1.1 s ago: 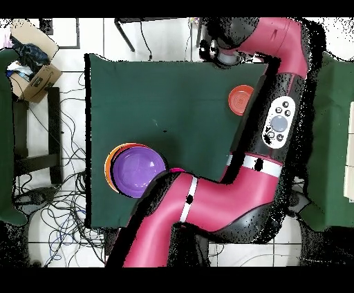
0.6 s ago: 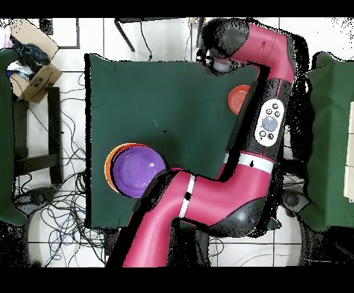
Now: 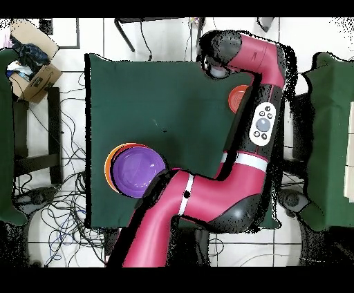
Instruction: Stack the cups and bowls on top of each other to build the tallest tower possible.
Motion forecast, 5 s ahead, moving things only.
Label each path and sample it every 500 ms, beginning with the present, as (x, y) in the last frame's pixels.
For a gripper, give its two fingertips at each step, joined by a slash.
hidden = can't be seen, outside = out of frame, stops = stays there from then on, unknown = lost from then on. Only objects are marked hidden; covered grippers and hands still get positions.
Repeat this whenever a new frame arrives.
gripper: (212, 68)/(222, 70) (214, 66)/(225, 68) (216, 70)/(227, 72) (220, 71)/(231, 74) (224, 71)/(236, 74) (230, 77)/(241, 80) (233, 88)/(244, 91) (228, 95)/(239, 97) (219, 102)/(229, 104) stops

